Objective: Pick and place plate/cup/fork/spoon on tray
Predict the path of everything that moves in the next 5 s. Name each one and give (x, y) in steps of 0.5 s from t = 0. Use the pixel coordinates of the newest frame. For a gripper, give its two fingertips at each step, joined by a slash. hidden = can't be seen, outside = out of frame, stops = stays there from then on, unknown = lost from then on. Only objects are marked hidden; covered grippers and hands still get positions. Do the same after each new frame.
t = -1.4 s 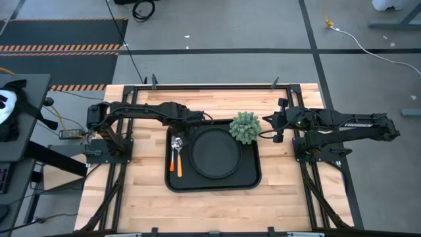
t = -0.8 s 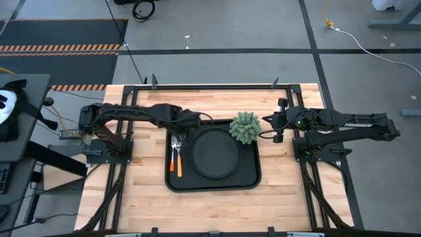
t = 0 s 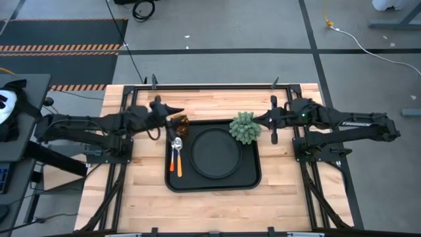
robot's left gripper: (184, 110)/(187, 116) (167, 120)/(167, 121) (168, 119)/(168, 119) (166, 119)/(166, 119) (161, 119)/(161, 119) (162, 122)/(162, 122) (161, 118)/(161, 119) stops
robot's right gripper: (251, 120)/(251, 120) (278, 131)/(278, 131) (274, 126)/(274, 126) (278, 120)/(278, 120) (270, 126)/(270, 126) (265, 137)/(265, 137) (266, 147)/(266, 146) stops

